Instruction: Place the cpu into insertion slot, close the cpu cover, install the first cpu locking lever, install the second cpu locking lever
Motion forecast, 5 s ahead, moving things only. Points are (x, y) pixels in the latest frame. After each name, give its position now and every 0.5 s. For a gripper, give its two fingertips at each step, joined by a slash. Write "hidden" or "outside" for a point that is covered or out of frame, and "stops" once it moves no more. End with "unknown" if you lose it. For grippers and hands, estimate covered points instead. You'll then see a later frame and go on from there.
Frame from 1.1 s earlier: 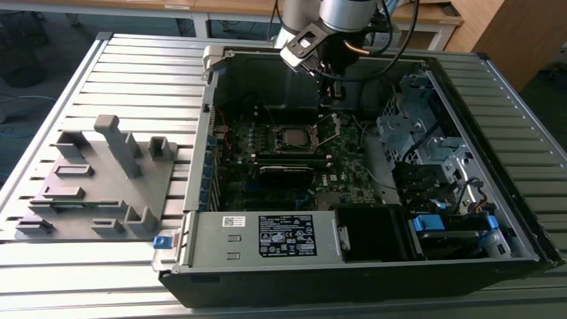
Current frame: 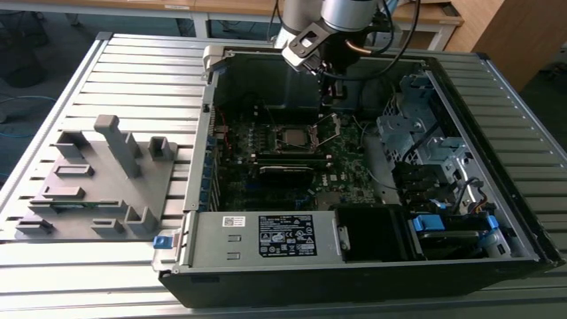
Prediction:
gripper: (325, 112)/(324, 112) (325, 112)/(325, 111) (326, 112)/(326, 111) (328, 111)/(328, 111) (330, 111)/(330, 110) (332, 111)/(332, 110) (335, 110)/(335, 110) (338, 110)/(338, 110) (341, 110)/(340, 109) stops

